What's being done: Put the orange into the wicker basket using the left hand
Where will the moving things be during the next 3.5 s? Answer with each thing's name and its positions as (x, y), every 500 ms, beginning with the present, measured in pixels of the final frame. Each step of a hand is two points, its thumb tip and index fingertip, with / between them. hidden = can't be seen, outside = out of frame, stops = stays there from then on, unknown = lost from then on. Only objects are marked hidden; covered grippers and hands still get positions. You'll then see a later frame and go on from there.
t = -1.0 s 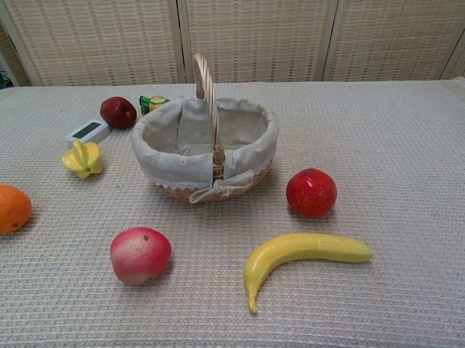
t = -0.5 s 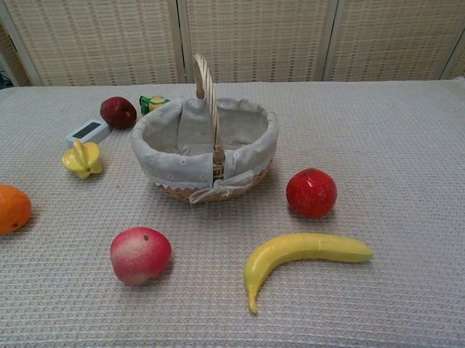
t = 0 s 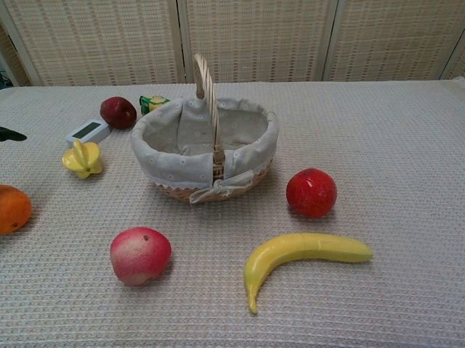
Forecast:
orange: (5, 209) (5, 209) (2, 205) (15, 158) (66, 91) (123, 96) (158, 117) (207, 148)
left robot hand: (0, 203)/(26, 138) (3, 217)/(39, 162) (13, 221)/(47, 171) (35, 175)/(62, 126) (91, 112)/(112, 60) (145, 116)/(165, 59) (152, 125)/(174, 59) (135, 124)/(159, 59)

